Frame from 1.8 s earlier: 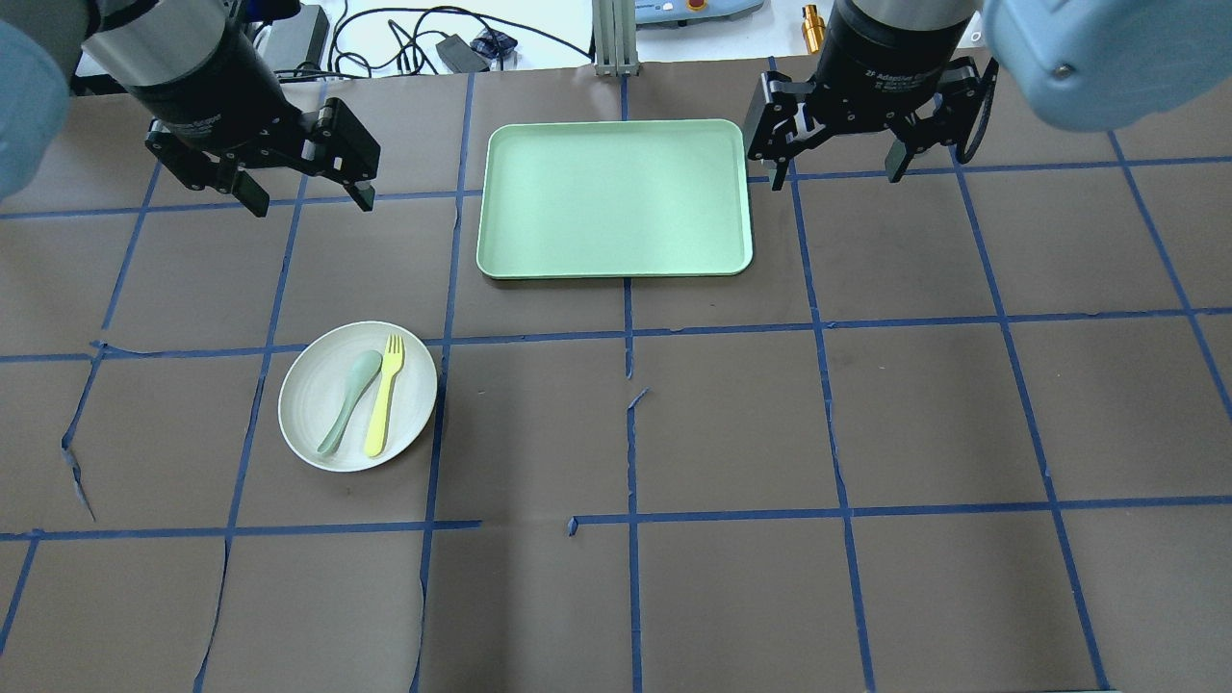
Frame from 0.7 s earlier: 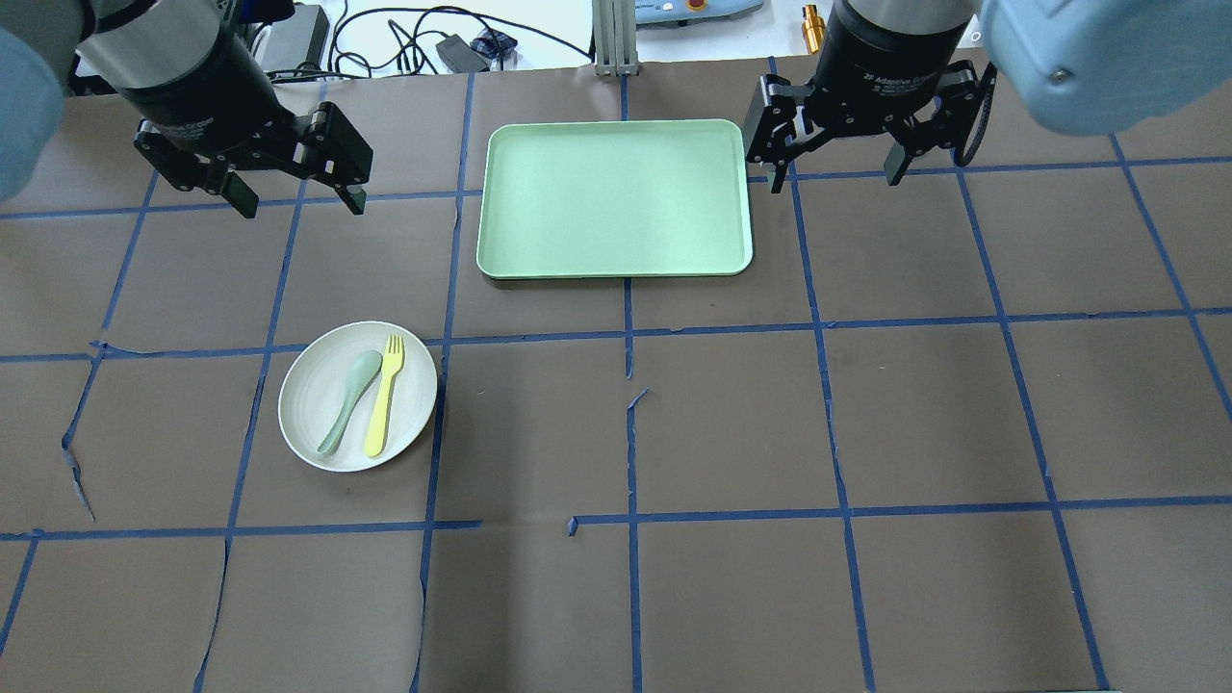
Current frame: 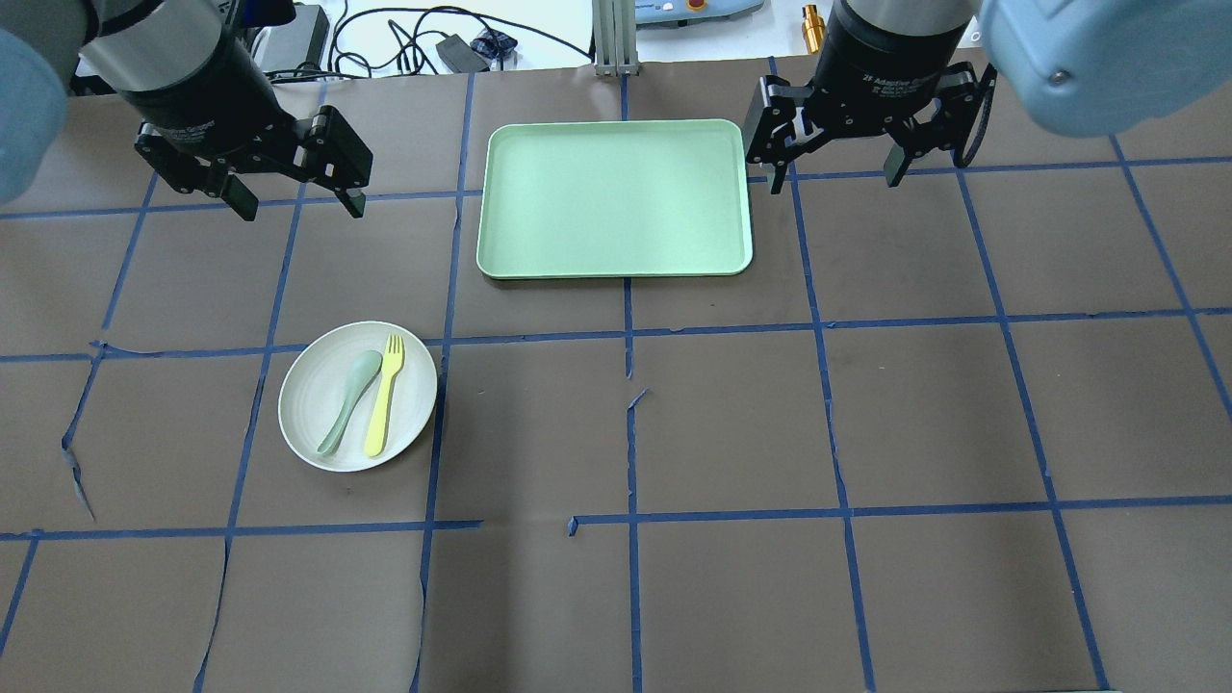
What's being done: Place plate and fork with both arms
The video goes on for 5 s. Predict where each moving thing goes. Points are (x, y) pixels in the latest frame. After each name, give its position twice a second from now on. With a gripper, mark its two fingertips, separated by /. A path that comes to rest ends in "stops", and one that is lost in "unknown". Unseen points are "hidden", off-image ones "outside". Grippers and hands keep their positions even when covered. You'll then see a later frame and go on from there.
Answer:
white round plate: (358, 395) (358, 395) (358, 395) (358, 395) (358, 395) (358, 395) (358, 395) (362, 393) (364, 386) (365, 373) (374, 329)
yellow plastic fork: (385, 395) (385, 395) (385, 395) (385, 395) (385, 395) (385, 395) (385, 395) (387, 393) (389, 386) (391, 373) (402, 329)
pale green spoon: (350, 400) (350, 400) (350, 400) (350, 400) (350, 400) (350, 400) (350, 400) (353, 399) (354, 392) (357, 378) (367, 335)
robot's left gripper: (259, 213)/(358, 209) (259, 215)/(358, 211) (271, 270)/(361, 268) (251, 343)/(328, 337) (221, 372)/(292, 367) (253, 397)/(304, 392) (268, 404)/(301, 401) (289, 403)/(292, 402) (289, 398)/(292, 397) (293, 376)/(295, 375) (295, 332)/(298, 331)

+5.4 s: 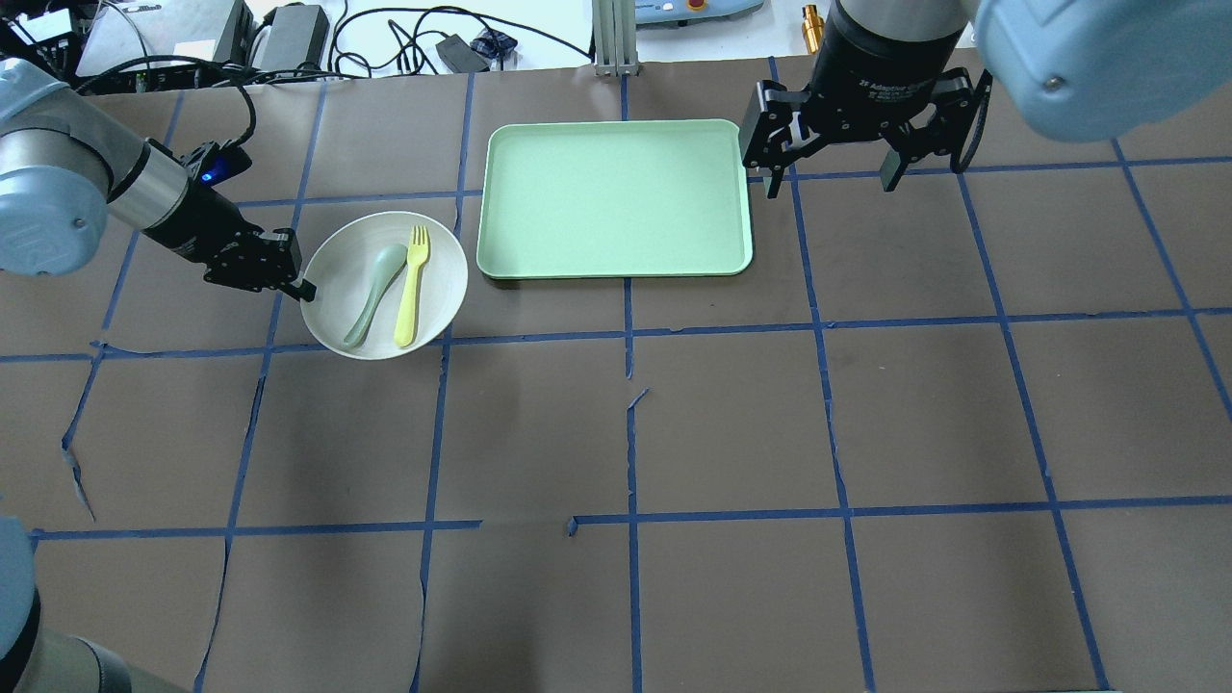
white round plate: (383, 285) (441, 237) (508, 187) (563, 164) (592, 171) (620, 179) stops
yellow plastic fork: (412, 285) (467, 237) (531, 189) (582, 164) (611, 170) (638, 177) (648, 181) stops
pale green spoon: (377, 293) (433, 245) (499, 197) (551, 174) (580, 180) (607, 187) (617, 189) stops
robot's left gripper: (307, 298)/(310, 297) (369, 245)/(372, 244) (438, 204)/(440, 203) (502, 180)/(504, 179) (535, 188)/(538, 187) (550, 194)/(552, 193) (559, 195)/(563, 193) (543, 195)/(577, 178) (521, 198)/(563, 178) (407, 191)/(471, 174) (315, 191)/(397, 178)

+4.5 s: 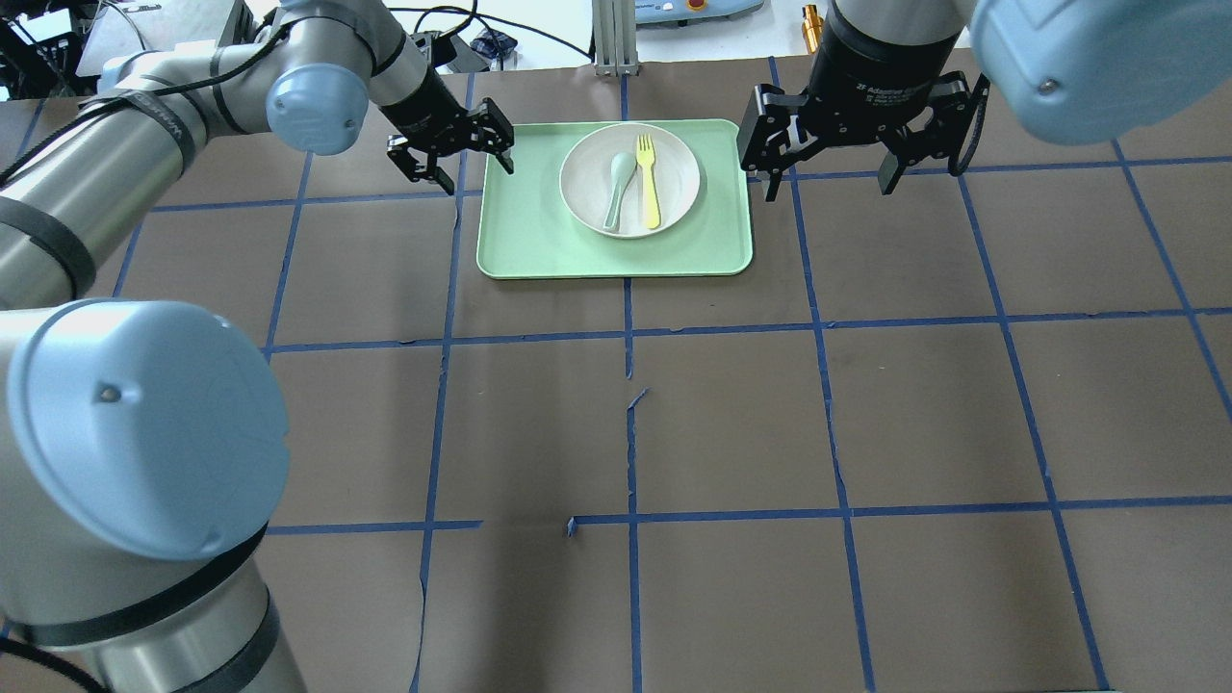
robot's left gripper: (397, 192)/(462, 176) (311, 190)/(394, 177) (291, 205)/(382, 193) (289, 241)/(381, 229) (289, 247)/(382, 234) stops
robot's right gripper: (774, 191)/(880, 185) (773, 196)/(878, 191) (773, 202)/(876, 194) (757, 188)/(854, 184) (680, 174)/(756, 169) (629, 166)/(693, 161) (628, 185)/(682, 180) (638, 192)/(671, 189) (641, 202)/(670, 198) (646, 203)/(665, 201) (649, 189)/(663, 187)

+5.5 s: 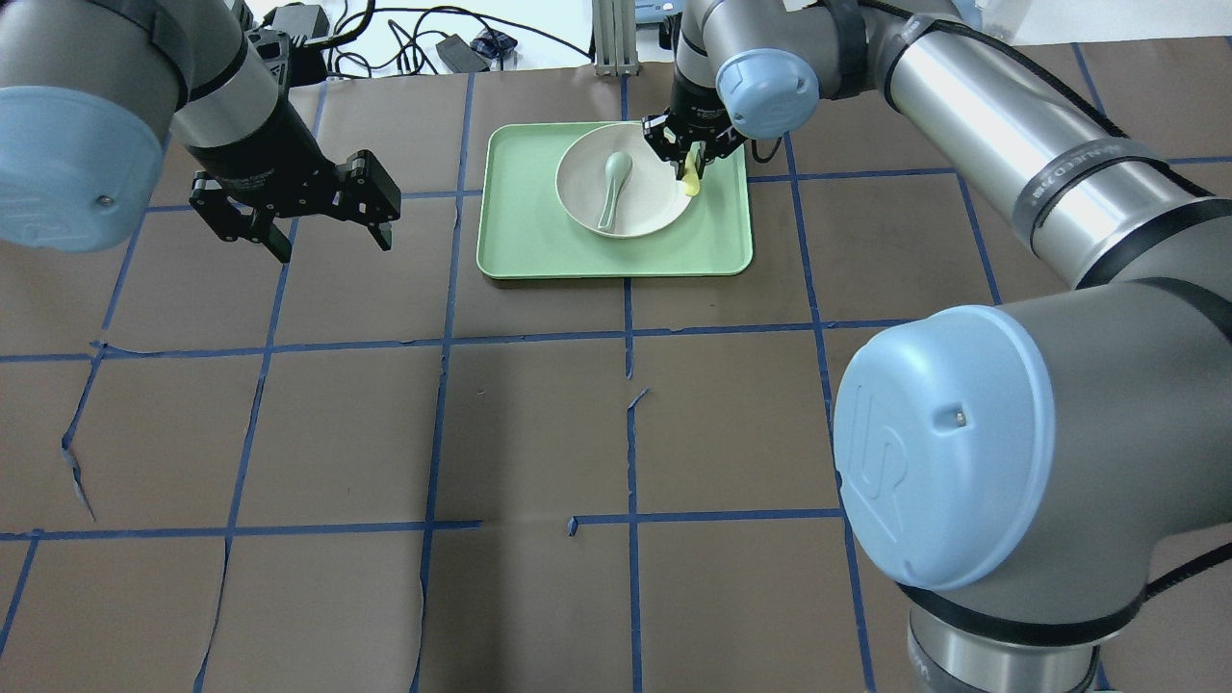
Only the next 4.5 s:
yellow plastic fork: (691, 150) (725, 166) (724, 181) (720, 191) stops
robot's right gripper: (683, 171)/(698, 171) (719, 188)/(734, 189) (716, 204)/(731, 204) (718, 208)/(734, 208) (705, 199)/(759, 197) (750, 149)/(825, 146) (835, 109)/(934, 106) (873, 156)/(981, 152) (874, 207)/(980, 203) (832, 222)/(939, 213)

